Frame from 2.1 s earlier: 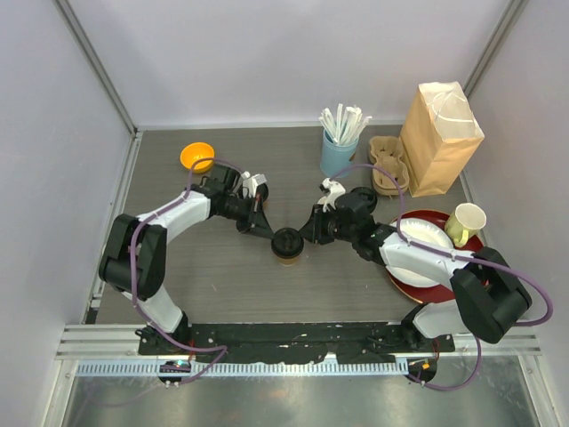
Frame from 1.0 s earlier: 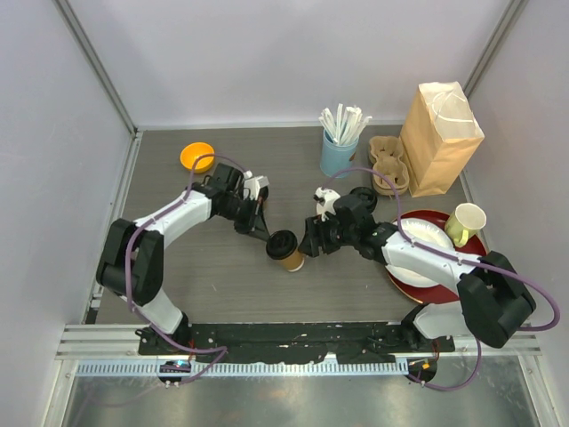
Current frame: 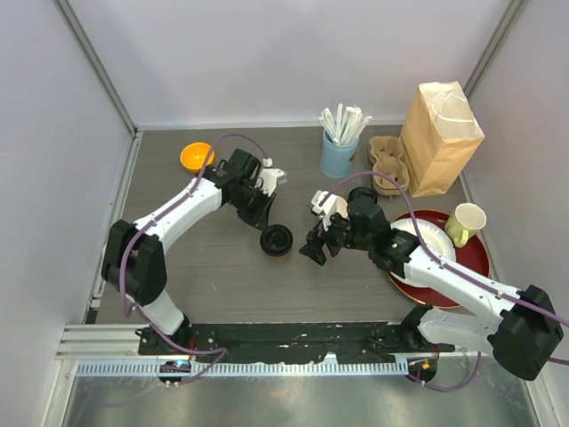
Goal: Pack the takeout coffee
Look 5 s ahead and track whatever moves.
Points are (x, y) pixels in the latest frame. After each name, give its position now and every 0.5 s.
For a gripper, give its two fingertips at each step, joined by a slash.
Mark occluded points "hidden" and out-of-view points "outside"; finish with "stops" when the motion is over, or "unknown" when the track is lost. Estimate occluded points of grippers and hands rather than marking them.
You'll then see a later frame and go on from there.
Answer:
brown coffee cup with black lid: (276, 242) (275, 245) (275, 245) (268, 244) (267, 244) (266, 242) (263, 241) (260, 240) (256, 237) stops
robot's left gripper: (266, 229)/(267, 229) (264, 233)/(268, 236) (259, 226)/(268, 233) (253, 220)/(264, 226) (253, 221)/(264, 227) (254, 223)/(263, 228) (251, 227)/(261, 232) (251, 227)/(260, 231) (247, 224)/(257, 228) (243, 220)/(254, 225) (244, 216)/(254, 220)
robot's right gripper: (301, 250)/(313, 229) (292, 253)/(303, 231) (271, 254)/(279, 227) (267, 250)/(275, 224) (262, 252)/(270, 226) (261, 247)/(269, 227) (258, 246)/(267, 225) (256, 246)/(267, 224) (254, 244)/(265, 224) (249, 242)/(261, 222) (249, 241)/(262, 221)

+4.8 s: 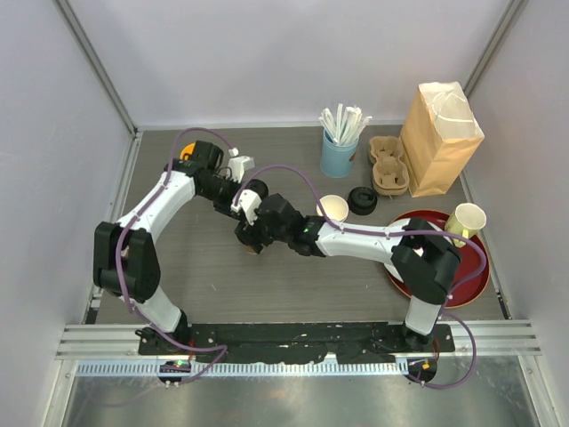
brown coffee cup with black lid: (251, 235) (255, 238) (260, 240) (262, 240) (264, 240) (265, 241) (267, 241) (268, 242) (268, 245) stops
robot's left gripper: (243, 218)/(254, 222) (243, 216)/(254, 220) (244, 221)/(250, 223) (245, 237)/(250, 237) (250, 240)/(251, 239) (253, 240)/(253, 240) (252, 239)/(253, 239) (253, 240)/(254, 240) (246, 237)/(246, 237) (245, 224)/(258, 225) (257, 239)/(267, 240)
robot's right gripper: (248, 240)/(261, 220) (252, 245)/(267, 222) (256, 246)/(271, 222) (257, 246)/(270, 224) (258, 247)/(272, 225) (260, 248)/(275, 227) (260, 247)/(276, 226) (262, 249)/(279, 226) (264, 249)/(280, 225) (262, 256)/(275, 231) (260, 257)/(273, 232)

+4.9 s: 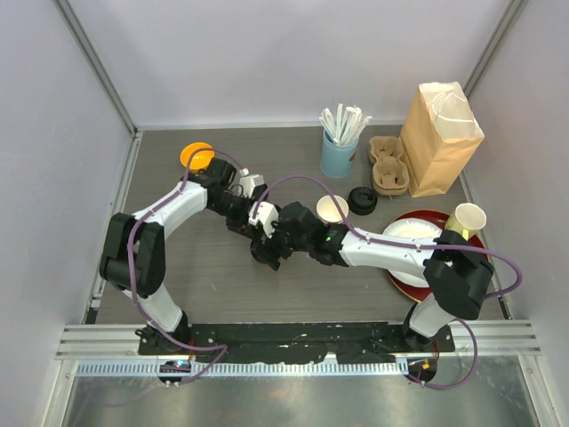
brown coffee cup with black lid: (266, 249) (263, 247) (263, 244) (264, 240) (270, 240) (274, 236) (282, 230) (284, 229) (284, 228) (284, 221) (284, 211)
robot's left gripper: (255, 238)/(267, 239) (255, 239)/(263, 241) (252, 233)/(263, 237) (255, 229)/(266, 233) (258, 233)/(271, 237) (256, 225)/(269, 227) (256, 219)/(269, 221) (247, 204)/(261, 207) (224, 194)/(240, 196) stops
robot's right gripper: (260, 257)/(273, 232) (260, 252)/(274, 226) (263, 249)/(278, 224) (265, 248)/(278, 224) (268, 242)/(284, 223) (270, 239)/(285, 224) (278, 223)/(296, 211) (274, 219)/(286, 200) (288, 275)/(288, 275) (284, 239)/(284, 239) (280, 249)/(281, 235)

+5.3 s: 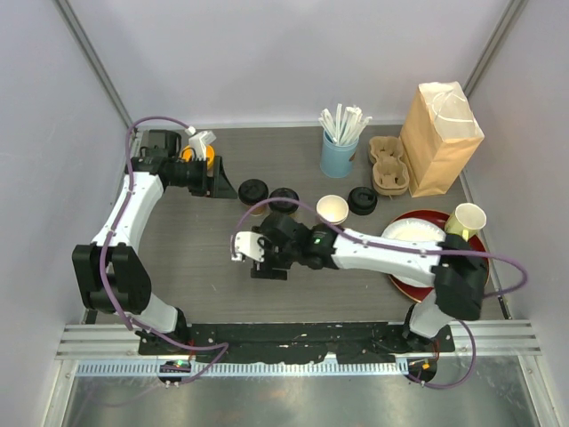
brown paper bag with white handles: (439, 139) (439, 139) (439, 139) (439, 139) (377, 100) (311, 78) (233, 233) (237, 261) stops
robot's left gripper: (222, 193)/(237, 195) (220, 195)/(236, 198) (219, 196)/(234, 199) (219, 196)/(234, 199) (218, 197)/(233, 199) (163, 173)/(185, 173) (119, 149)/(151, 154) (197, 183)/(214, 209) (207, 165)/(213, 198) (221, 189)/(221, 219) (205, 181)/(208, 210)
robot's right gripper: (268, 269)/(268, 243) (360, 125)/(394, 115) (414, 119)/(448, 117) (430, 134)/(438, 133) (446, 110)/(446, 110) (330, 110)/(330, 110) (270, 237)/(270, 236) (272, 262)/(272, 262) (272, 267)/(272, 267) (270, 247)/(270, 247) (267, 249)/(266, 248)

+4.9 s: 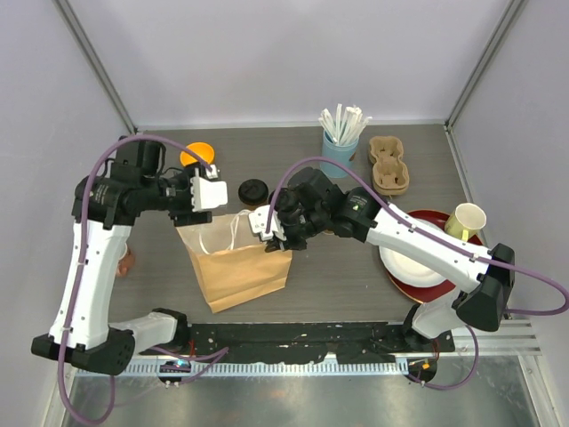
robot's left gripper: (209, 185)/(211, 214) (198, 202)/(198, 230) (197, 207)/(195, 234) (207, 218)/(204, 243) (224, 241)/(223, 242) (208, 211)/(208, 211) (208, 194)/(208, 194) (220, 208)/(220, 208) (220, 208)/(220, 208) (219, 204)/(219, 204) (215, 201)/(216, 201)
robot's right gripper: (267, 249)/(266, 248) (264, 251)/(264, 251) (268, 252)/(268, 252) (265, 251)/(265, 251) (264, 250)/(264, 250) (259, 258)/(259, 258) (258, 263)/(258, 263) (267, 277)/(259, 252) (257, 268)/(252, 229) (297, 172)/(329, 145) (408, 103)/(439, 119)

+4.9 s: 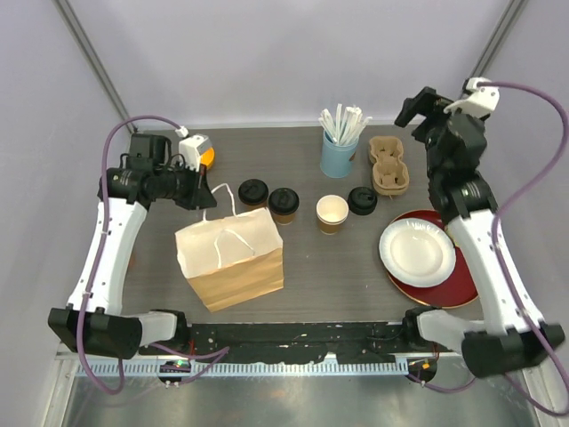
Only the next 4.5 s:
robot's left gripper: (216, 203)/(216, 203) (221, 202)/(222, 203) (220, 204)/(221, 204) (217, 208)/(218, 208) (218, 214)/(218, 215) stops
robot's right gripper: (408, 102)/(443, 116) (410, 131)/(429, 148) (419, 144)/(436, 151) (411, 160)/(425, 164) (404, 171)/(416, 174) (399, 141)/(413, 150) (394, 138)/(399, 153) (385, 150)/(389, 165) (386, 157)/(388, 165) (386, 158)/(388, 165)

